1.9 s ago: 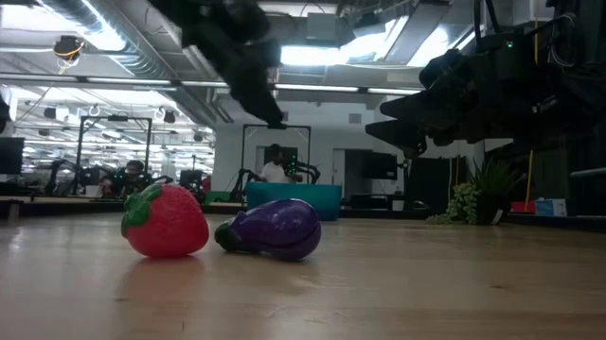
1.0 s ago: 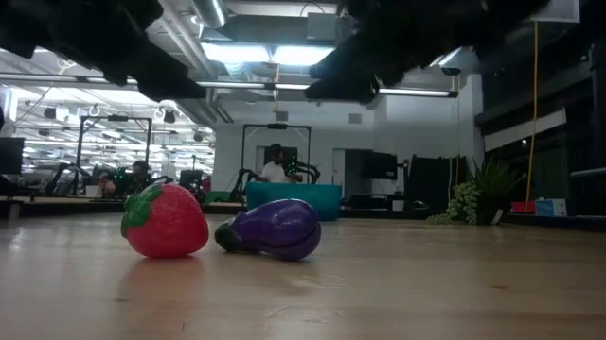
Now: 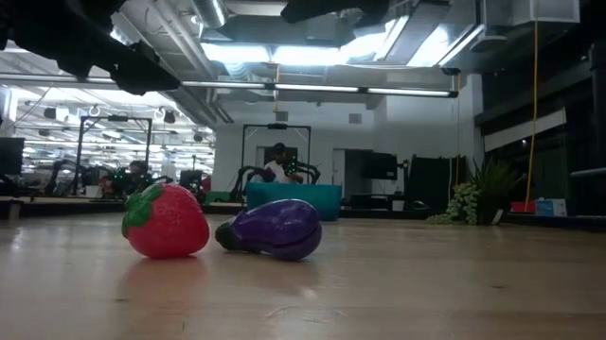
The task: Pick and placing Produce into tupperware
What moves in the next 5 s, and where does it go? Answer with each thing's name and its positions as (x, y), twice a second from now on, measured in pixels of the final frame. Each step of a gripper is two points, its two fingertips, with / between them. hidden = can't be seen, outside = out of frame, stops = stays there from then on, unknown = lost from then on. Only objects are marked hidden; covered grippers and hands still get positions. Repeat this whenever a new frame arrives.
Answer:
robot's left gripper: (178, 86)/(136, 62) (163, 103)/(117, 82) (161, 119)/(120, 103) (171, 95)/(130, 75) (170, 95)/(129, 74) (170, 96)/(128, 75) (169, 99)/(127, 79) (168, 99)/(127, 80) (168, 99)/(127, 80) (167, 103)/(126, 85) (166, 107)/(124, 90)
robot's right gripper: outside/(286, 21) outside/(266, 34) (244, 13)/(273, 59) (227, 10)/(283, 102) (209, 118)/(263, 165) (183, 105)/(240, 155) (118, 49)/(191, 126) (175, 98)/(235, 152) (226, 134)/(278, 171) (233, 186)/(288, 208) (242, 256)/(296, 254)

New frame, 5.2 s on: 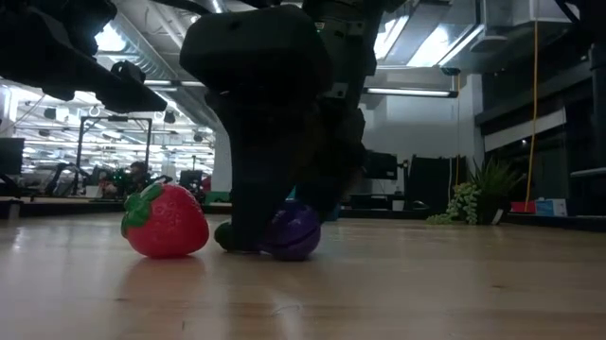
purple toy eggplant: (271, 230) (277, 229) (283, 229) (290, 180) (298, 119) (334, 59) (309, 66) (276, 85) (305, 106) (324, 123) (325, 131)
robot's left gripper: (166, 107)/(124, 91) (165, 108)/(123, 92) (165, 109)/(123, 94) (165, 109)/(123, 94) (164, 112)/(121, 97) (164, 112)/(122, 97) (164, 112)/(122, 97) (164, 112)/(122, 98) (164, 113)/(121, 99) (172, 112)/(136, 97) (188, 122)/(169, 110)
robot's right gripper: (245, 266)/(297, 261) (262, 283)/(301, 272) (287, 281)/(304, 275) (293, 244)/(310, 243) (286, 147)/(302, 154) (334, 71)/(345, 74) (293, 72)/(313, 78) (253, 89)/(274, 101) (286, 97)/(296, 110) (315, 125)/(320, 133) (312, 133)/(315, 139)

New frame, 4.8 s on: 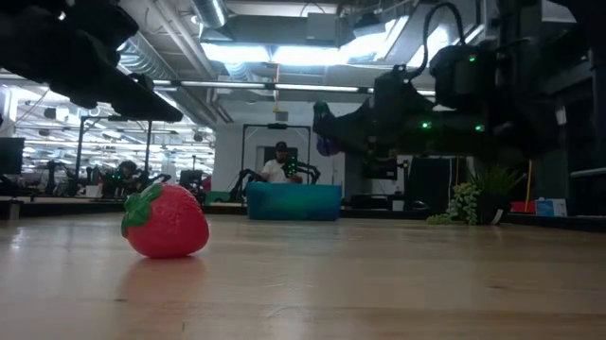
purple toy eggplant: (327, 130) (319, 133) (299, 136) (287, 130) (300, 135) (298, 151) (303, 182) (310, 199) stops
robot's left gripper: (182, 118)/(157, 105) (194, 126)/(181, 117) (200, 129)/(193, 126) (203, 133)/(202, 133) (206, 130)/(202, 128) (208, 127)/(204, 124) (208, 127)/(204, 125) (207, 128)/(203, 126) (208, 125)/(205, 125) (213, 118)/(210, 115) (214, 117)/(210, 106)
robot's right gripper: (314, 130)/(317, 138) (312, 130)/(315, 135) (286, 136)/(289, 140) (282, 133)/(284, 136) (296, 139)/(297, 141) (297, 153)/(298, 155) (303, 181)/(304, 184) (304, 187)/(306, 191) (305, 160)/(311, 167) (308, 140)/(314, 148) (362, 73)/(359, 87)

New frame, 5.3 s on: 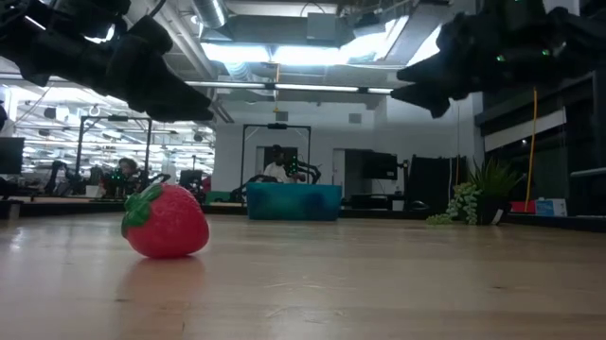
robot's left gripper: (214, 117)/(211, 106) (220, 86)/(212, 66) (217, 27)/(214, 4) outside outside (192, 83)/(214, 49) (185, 108)/(219, 73) (150, 145)/(173, 119) (155, 180)/(180, 157) (136, 254)/(153, 256) (155, 249)/(180, 247)
robot's right gripper: (395, 74)/(388, 92) (400, 81)/(393, 100) (411, 70)/(397, 93) (429, 66)/(407, 92) (443, 59)/(415, 87) (444, 62)/(415, 88) (445, 66)/(417, 92) (445, 67)/(417, 92) stops

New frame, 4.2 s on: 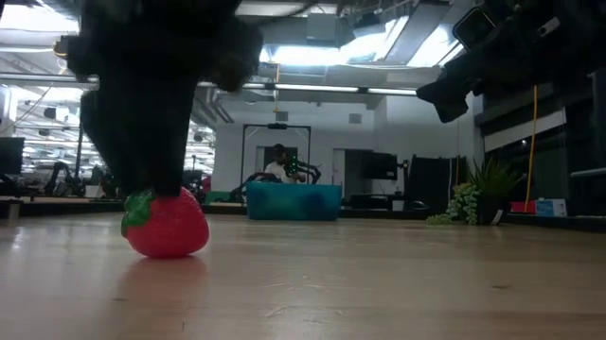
red toy strawberry: (165, 221) (165, 221) (165, 221) (164, 221) (161, 220) (174, 221) (212, 172) (264, 103) (310, 42) (316, 23) (328, 49)
robot's left gripper: (149, 205)/(171, 192) (144, 250)/(167, 248) (172, 246)/(204, 246) (169, 246)/(198, 247) (163, 246)/(181, 249) (169, 246)/(171, 249) (210, 228)/(212, 230) (292, 104)/(304, 85) (317, 64)/(331, 55) (329, 32)/(348, 10) (349, 47)/(364, 19)
robot's right gripper: (446, 69)/(417, 94) (446, 71)/(418, 95) (446, 72)/(418, 96) (446, 72)/(418, 96) (446, 72)/(418, 96) (446, 72)/(418, 96) (447, 74)/(419, 98) (449, 77)/(420, 101) (450, 81)/(421, 104) (450, 80)/(421, 104) (459, 75)/(426, 100)

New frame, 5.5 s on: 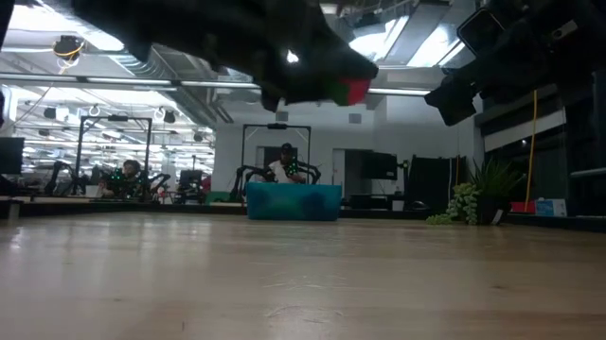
red toy strawberry: (348, 86) (339, 122) (328, 136) (320, 134) (311, 141) (302, 146) (301, 156) (311, 173) (309, 193) (307, 199) (301, 204)
robot's left gripper: (361, 90)/(374, 75) (346, 125)/(359, 118) (335, 138)/(344, 133) (324, 138)/(332, 132) (318, 142)/(326, 139) (309, 147)/(317, 146) (304, 163)/(312, 163) (313, 183)/(320, 182) (314, 193)/(320, 193) (317, 192)/(326, 192) (315, 188)/(324, 190)

